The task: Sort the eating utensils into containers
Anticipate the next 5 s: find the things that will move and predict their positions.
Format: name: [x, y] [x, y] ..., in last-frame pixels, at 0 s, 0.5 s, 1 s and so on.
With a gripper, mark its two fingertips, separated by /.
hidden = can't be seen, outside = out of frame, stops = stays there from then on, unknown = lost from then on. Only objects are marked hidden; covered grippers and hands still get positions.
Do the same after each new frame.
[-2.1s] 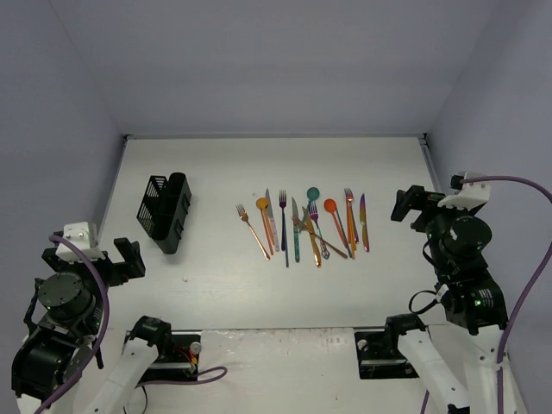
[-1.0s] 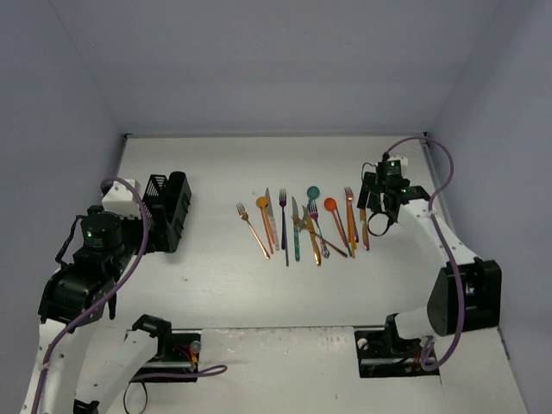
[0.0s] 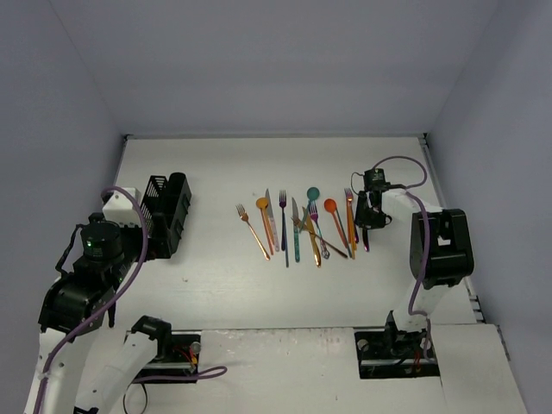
iridescent knife: [364, 223] [366, 222] [336, 203] [300, 188] [271, 207] [267, 202] [252, 203] [159, 160] [148, 154] [151, 164] [155, 177]
robot's left gripper: [131, 231]/[171, 231] [132, 231]/[172, 232] [152, 219]/[189, 221] [207, 179]/[234, 179] [248, 180]/[272, 182] [259, 181]/[264, 181] [250, 183]/[252, 183] [149, 136]/[152, 136] [144, 133]/[146, 133] [149, 145]/[151, 145] [153, 162]/[156, 162]
robot's right gripper: [360, 226]/[371, 228] [364, 224]/[369, 225] [354, 194]/[359, 194] [295, 197]/[299, 195] [269, 215]/[272, 211] [266, 211]/[270, 208] [255, 219]/[277, 199] [270, 230]/[293, 210] [276, 248]/[298, 229] [277, 250]/[299, 232] [280, 253]/[302, 236]

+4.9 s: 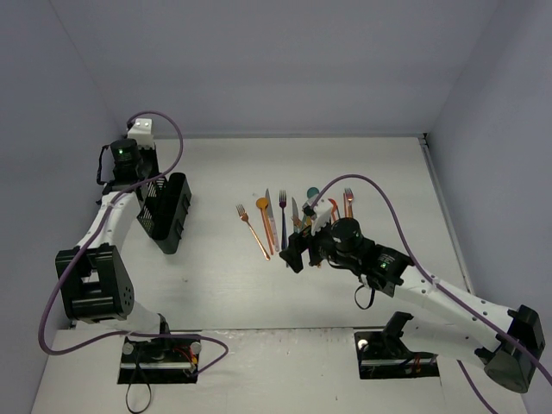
gold knife: [311, 236] [311, 236] [311, 236] [311, 236] [311, 236] [309, 235] [321, 222] [294, 227] [261, 223] [252, 219] [248, 215]
bronze fork: [319, 237] [319, 237] [319, 237] [319, 237] [319, 237] [320, 236] [335, 229] [343, 228] stops
teal spoon: [308, 209] [308, 209] [308, 209] [308, 209] [308, 209] hidden [324, 203] [340, 195] stops
red-orange spoon: [336, 223] [336, 223] hidden hidden [336, 223] [336, 223] [337, 222] [325, 214] stops
robot's left gripper: [153, 161]/[155, 161] [150, 160]/[159, 159] [121, 150]/[153, 144] [143, 204]/[178, 200] [157, 223]/[188, 220] [158, 224]/[190, 220] [162, 221]/[193, 217] [170, 220]/[200, 216] [218, 208]/[243, 205] [243, 200]/[256, 197] [248, 195]/[250, 194]
robot's right gripper: [280, 253]/[301, 236] [284, 248]/[309, 234] [306, 237]/[327, 233] [308, 239]/[324, 237] [308, 242]/[319, 240] [306, 238]/[311, 237] [316, 229]/[320, 228] [295, 230]/[298, 230] [257, 225]/[261, 223] [255, 224]/[258, 221] [254, 223]/[259, 218]

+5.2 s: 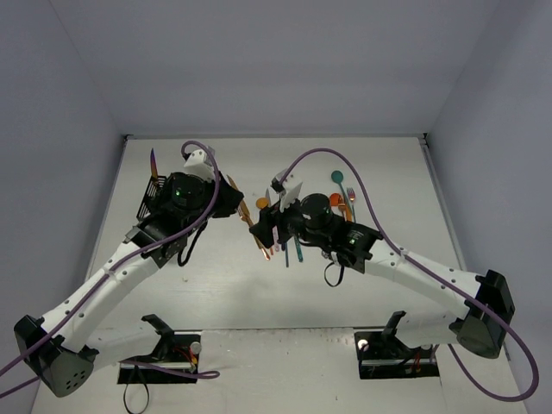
gold knife: [246, 213] [193, 176] [152, 155] hidden hidden hidden [155, 180] stops
green-handled knife: [295, 230] [295, 230] [295, 230] [295, 230] [295, 230] [295, 230] [295, 230] [295, 230] [299, 226] [291, 219] [272, 212]
robot's left gripper: [239, 193]/[242, 193] [145, 136]/[148, 135] [135, 139]/[138, 138] [145, 148]/[147, 148] [154, 162]/[156, 162] [145, 164]/[161, 160] [131, 159]/[164, 150] [159, 218]/[189, 215] [169, 219]/[197, 216] [224, 204]/[248, 205] [248, 187]/[271, 186]
robot's right gripper: [251, 228]/[267, 215] [270, 226]/[293, 212] [276, 233]/[298, 220] [278, 232]/[301, 220] [281, 236]/[303, 224] [285, 236]/[307, 227] [294, 232]/[312, 228] [288, 241]/[303, 238] [295, 234]/[298, 233] [288, 217]/[292, 216] [275, 221]/[279, 219]

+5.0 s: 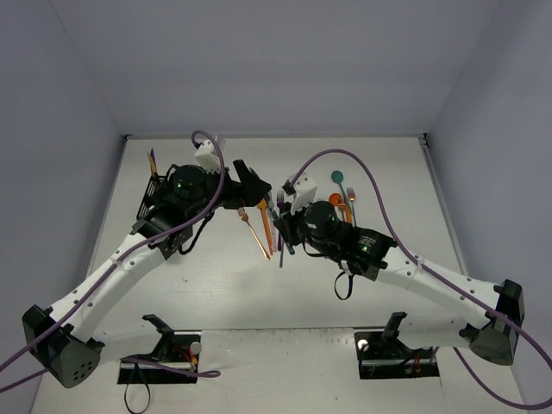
green-handled knife: [272, 212] [268, 207] [211, 182] [155, 159] [155, 155] hidden [153, 177] stops
robot's left gripper: [249, 187]/[271, 186] [271, 183]/[273, 183] [211, 155]/[213, 155] [138, 134]/[140, 133] [136, 129]/[138, 129] [142, 150]/[149, 148] [135, 156]/[162, 147] [159, 211]/[187, 206] [165, 225]/[192, 219] [168, 226]/[194, 221] [175, 227]/[201, 223]
robot's right gripper: [275, 221]/[279, 219] [272, 220]/[276, 218] [274, 228]/[296, 216] [280, 233]/[302, 222] [279, 236]/[300, 225] [276, 240]/[297, 230] [277, 237]/[289, 233] [274, 223]/[282, 222] [267, 219]/[275, 217] [270, 220]/[276, 219] [273, 220]/[277, 219]

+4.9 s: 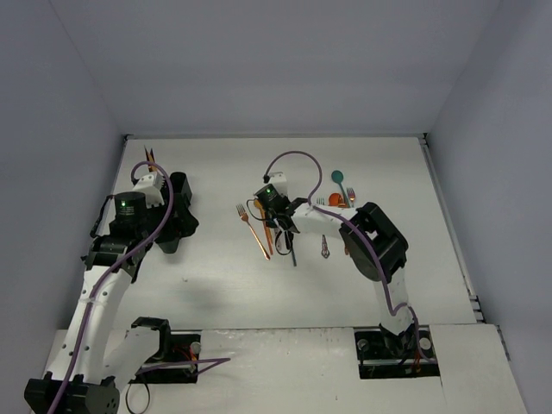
pink-handled knife: [275, 219] [275, 209] [262, 211] [260, 211] [257, 209] [180, 162] [147, 159] [148, 160] hidden [150, 174] [150, 174]
blue chopstick: [290, 240] [306, 235] stops
robot's left gripper: [171, 227]/[197, 222] [192, 217]/[217, 214] [215, 197]/[237, 193] [237, 193]/[252, 190] [251, 188]/[253, 187] [174, 145]/[177, 144] [137, 140]/[139, 140] [138, 136]/[140, 136] [138, 165]/[152, 161] [171, 172]/[196, 165] [237, 222]/[256, 216]
robot's right gripper: [273, 220]/[276, 219] [274, 212]/[278, 211] [260, 213]/[264, 211] [258, 214]/[261, 211] [255, 218]/[265, 211] [265, 224]/[291, 209] [277, 223]/[304, 211] [281, 228]/[307, 216] [281, 229]/[307, 217] [293, 230]/[320, 221] [304, 232]/[332, 225]

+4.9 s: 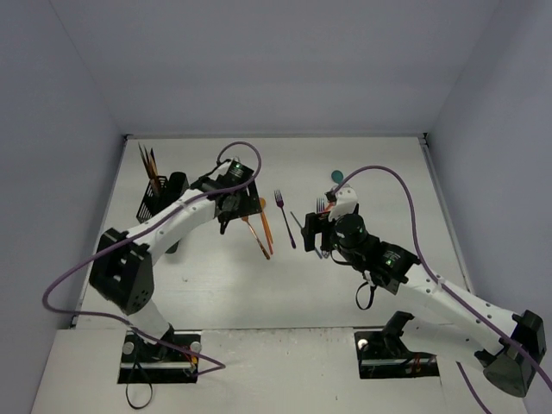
copper fork: [253, 232] [253, 232] [252, 231] [237, 218] hidden hidden hidden hidden hidden [148, 198] [148, 198]
robot's left gripper: [234, 217]/[256, 211] [242, 230]/[254, 225] [246, 228]/[253, 225] [240, 220]/[242, 219] [150, 173]/[153, 172] [128, 160]/[131, 159] [137, 168]/[140, 167] [138, 183]/[145, 181] [117, 176]/[145, 165] [140, 211]/[171, 203] [153, 220]/[182, 213]
robot's right gripper: [302, 230]/[330, 223] [306, 235]/[335, 229] [308, 239]/[336, 232] [308, 239]/[336, 232] [308, 239]/[336, 233] [306, 241]/[334, 234] [306, 241]/[334, 234] [306, 241]/[334, 234] [295, 239]/[318, 232] [282, 220]/[295, 217] [279, 220]/[289, 217]

